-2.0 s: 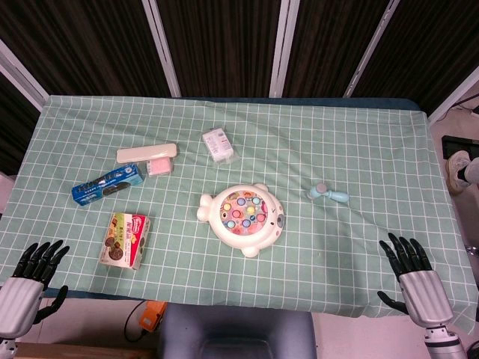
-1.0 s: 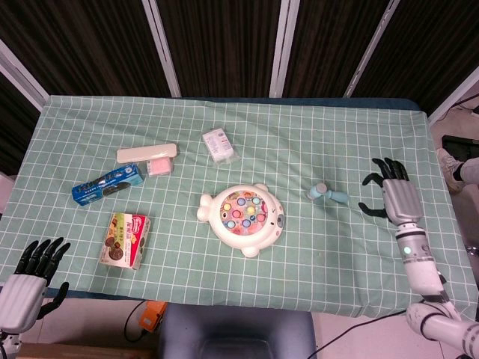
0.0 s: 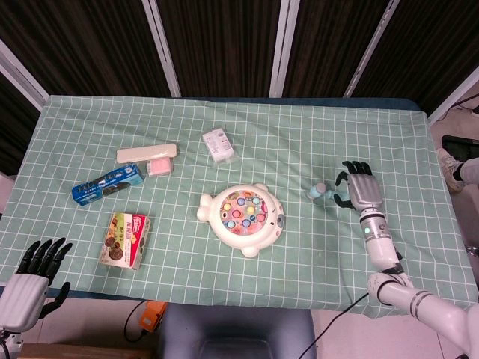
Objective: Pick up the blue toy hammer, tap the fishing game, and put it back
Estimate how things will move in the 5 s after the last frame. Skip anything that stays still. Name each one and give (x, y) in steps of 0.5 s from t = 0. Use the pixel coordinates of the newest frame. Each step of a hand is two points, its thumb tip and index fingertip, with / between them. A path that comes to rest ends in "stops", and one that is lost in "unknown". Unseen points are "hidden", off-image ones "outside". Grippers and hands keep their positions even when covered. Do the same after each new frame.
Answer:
blue toy hammer: (327, 193) (327, 193) (327, 193) (327, 192) (328, 192) (329, 190) (329, 190) (331, 188) (308, 188) (278, 207) (276, 208)
right robot hand: (335, 195)/(337, 185) (327, 196)/(330, 186) (323, 197)/(327, 188) (324, 196)/(327, 188) (325, 195)/(328, 188) (326, 195)/(329, 188) (327, 194)/(330, 188) (326, 194)/(330, 187) (305, 192)/(308, 185) (279, 215)/(275, 198) (278, 217)/(272, 199)

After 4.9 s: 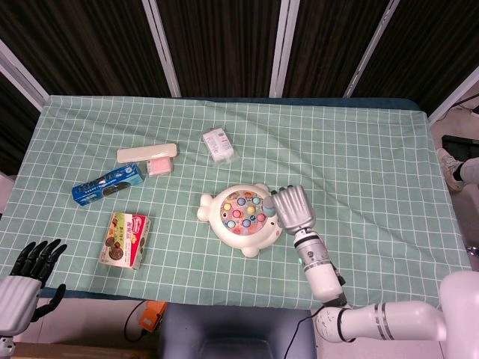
blue toy hammer: (277, 207) (270, 211) (271, 209) (263, 209) (269, 204) (295, 209) (316, 220) (321, 225) (324, 226) (328, 225) (331, 224)
right robot hand: (279, 216)/(274, 198) (272, 219)/(265, 202) (272, 217)/(266, 200) (265, 217)/(259, 199) (271, 214)/(266, 194) (294, 216)/(293, 201) (314, 226)/(315, 215) (320, 231)/(321, 221) (323, 233)/(323, 222) (327, 233)/(327, 222) (331, 232)/(329, 214)

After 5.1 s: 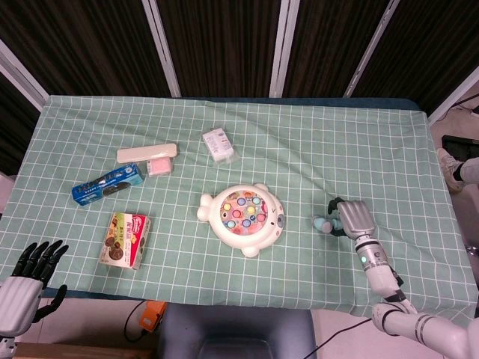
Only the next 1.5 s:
right robot hand: (332, 232)/(329, 212) (330, 223)/(331, 206) (332, 223)/(332, 204) (334, 227)/(332, 200)

